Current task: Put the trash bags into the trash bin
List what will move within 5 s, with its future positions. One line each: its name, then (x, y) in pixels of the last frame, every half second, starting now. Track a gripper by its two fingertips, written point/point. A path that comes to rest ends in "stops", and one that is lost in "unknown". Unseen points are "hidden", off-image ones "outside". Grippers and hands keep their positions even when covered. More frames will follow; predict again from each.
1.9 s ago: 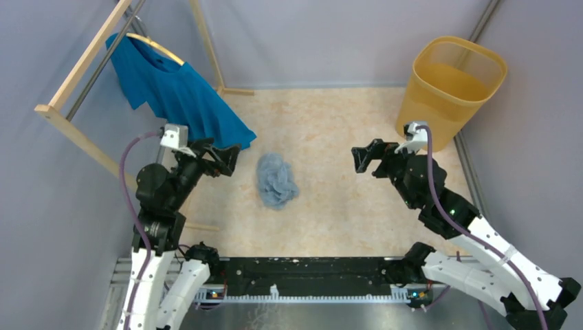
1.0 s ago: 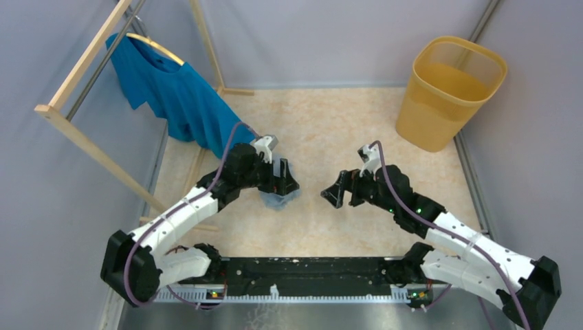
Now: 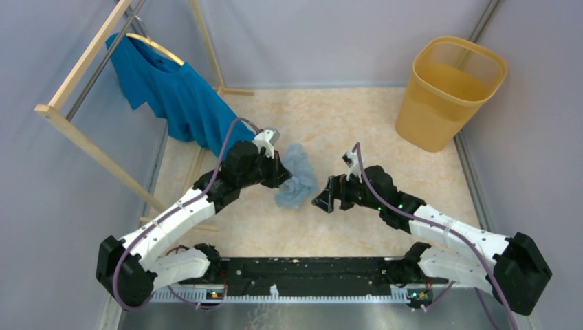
light blue plastic trash bag: (295, 177) (306, 184) (310, 185) (295, 172) (296, 179) (304, 181) (311, 180) (329, 178) (336, 177) stops
robot's left gripper: (291, 175)/(291, 175) (302, 181)/(302, 181) (291, 174)/(291, 174) (285, 164)/(285, 164) (286, 165)/(286, 165) (295, 169)/(295, 169) (286, 173)/(304, 173) (292, 194)/(309, 198) (320, 211)/(339, 225) (317, 201)/(335, 213) (327, 199)/(327, 199)
robot's right gripper: (313, 201)/(330, 195) (316, 195)/(331, 188) (329, 186)/(329, 186) (325, 198)/(337, 192) (315, 203)/(330, 195) (315, 181)/(323, 179) (330, 169)/(330, 169) (353, 169)/(353, 169) (359, 174)/(359, 174) (357, 173)/(357, 173) (368, 169)/(368, 169)

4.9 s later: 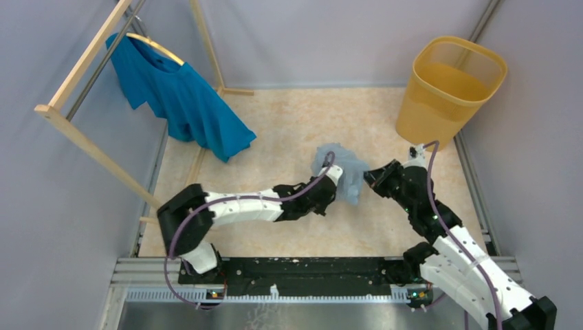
light blue plastic trash bag: (339, 172) (330, 185) (320, 197) (309, 195) (305, 195) (305, 196) (308, 194) (315, 127) (314, 123) (329, 93) (327, 127)
robot's left gripper: (325, 201)/(325, 201) (318, 191)/(318, 191) (295, 191)/(295, 191) (281, 195)/(281, 195) (276, 200)/(276, 200) (277, 200)/(277, 200) (271, 200)/(271, 200) (280, 158)/(280, 158) (268, 140)/(268, 140) (277, 113)/(277, 113) (279, 199)/(279, 199)
robot's right gripper: (363, 172)/(363, 172) (378, 161)/(387, 162) (346, 182)/(363, 180) (331, 195)/(344, 195) (338, 189)/(348, 196) (320, 183)/(325, 190) (338, 178)/(338, 178) (356, 154)/(356, 154) (372, 126)/(372, 126) (357, 105)/(357, 105) (348, 193)/(348, 193)

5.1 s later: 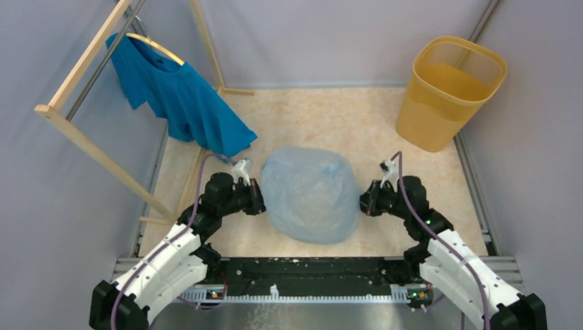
light blue plastic trash bag: (311, 194) (317, 100) (314, 149) (327, 109) (324, 145) (309, 175) (305, 179) (309, 178) (309, 178) (309, 182) (310, 188)
robot's left gripper: (276, 202)/(276, 202) (257, 126)/(257, 126) (273, 178)/(273, 178) (270, 166)/(270, 166) (269, 137)/(269, 137) (249, 162)/(249, 162) (285, 154)/(285, 154) (298, 157)/(298, 157) (301, 157)/(301, 157) (283, 151)/(300, 163) (294, 162)/(310, 166)
robot's right gripper: (351, 201)/(351, 201) (391, 120)/(391, 120) (346, 172)/(346, 172) (351, 171)/(351, 171) (364, 134)/(364, 134) (356, 166)/(356, 166) (306, 168)/(306, 168) (291, 171)/(297, 164) (290, 167)/(294, 162) (291, 173)/(291, 173) (293, 187)/(293, 187)

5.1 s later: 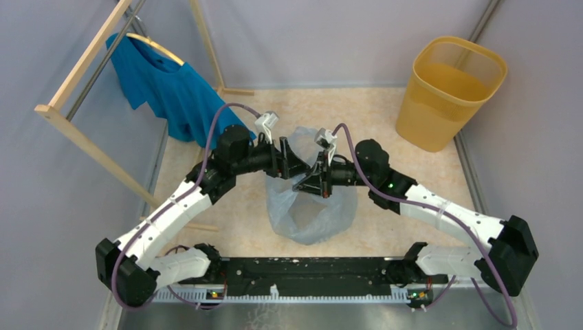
light blue plastic trash bag: (311, 189) (308, 185) (284, 158) (281, 157) (284, 162) (285, 166) (282, 167) (274, 161) (276, 164) (277, 167) (272, 160)
yellow trash bin: (449, 92) (449, 92) (449, 92) (449, 92) (451, 96) (446, 112) (379, 123) (362, 129) stops
robot's left gripper: (296, 164)/(310, 167) (288, 159)/(288, 159) (263, 135)/(263, 135) (267, 138)/(267, 138) (272, 142)/(272, 142) (271, 142)/(271, 142) (254, 142)/(254, 142) (248, 135)/(248, 135) (252, 136)/(252, 136) (255, 138)/(255, 138) (248, 126)/(248, 126)
robot's right gripper: (293, 187)/(293, 187) (305, 188)/(316, 176) (363, 111)/(391, 109) (406, 74)/(435, 73) (410, 83)/(423, 80) (400, 90)/(401, 90) (326, 124)/(327, 124) (314, 134)/(328, 126) (273, 146)/(288, 128) (251, 162)/(258, 153) (243, 148)/(247, 143)

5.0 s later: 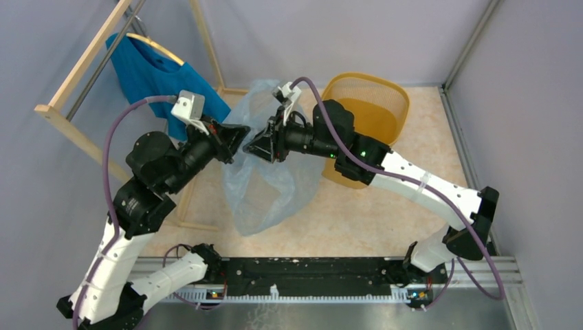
light blue plastic trash bag: (272, 160) (272, 159) (269, 139) (312, 68) (342, 86) (353, 97) (373, 113) (371, 118) stops
robot's left gripper: (248, 126)/(248, 126) (244, 123)/(245, 123) (186, 107)/(216, 117) (212, 102)/(243, 110) (244, 83)/(274, 90) (285, 67)/(312, 74) (363, 80)/(386, 94) (361, 101)/(382, 114) (359, 84)/(381, 99) (329, 110)/(347, 132) (313, 150)/(331, 162)
robot's right gripper: (243, 148)/(247, 143) (240, 144)/(240, 144) (282, 80)/(282, 80) (376, 12)/(376, 12) (392, 58)/(392, 58) (413, 79)/(413, 79) (418, 78)/(418, 78) (406, 82)/(406, 82) (395, 90)/(395, 90) stops

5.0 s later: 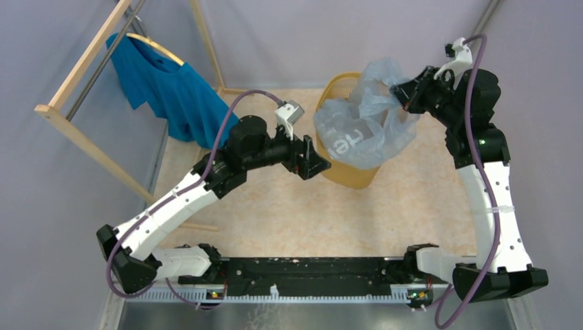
light blue plastic trash bag: (369, 120) (369, 120) (374, 112) (374, 115) (372, 117) (366, 124) (350, 144) (332, 143) (332, 136) (331, 133) (333, 132)
yellow trash bin: (362, 129) (362, 129) (361, 130) (359, 131) (358, 131) (357, 134) (350, 146) (329, 147) stops
robot's left gripper: (312, 149)/(330, 163) (332, 147)/(342, 150) (355, 107)/(361, 110) (353, 126)/(361, 129) (333, 106)/(356, 118) (314, 110)/(331, 116) (304, 126)/(305, 127) (280, 140)/(282, 139) (271, 146)/(291, 144) (282, 129)/(306, 140) (322, 124)/(340, 136)
robot's right gripper: (393, 87)/(393, 87) (393, 88)/(393, 88) (391, 88)/(391, 88) (387, 93)/(387, 93) (384, 94)/(384, 94) (378, 97)/(378, 97) (349, 107)/(349, 107) (330, 110)/(330, 110) (324, 108)/(324, 108) (325, 107)/(325, 107) (324, 101)/(324, 101)

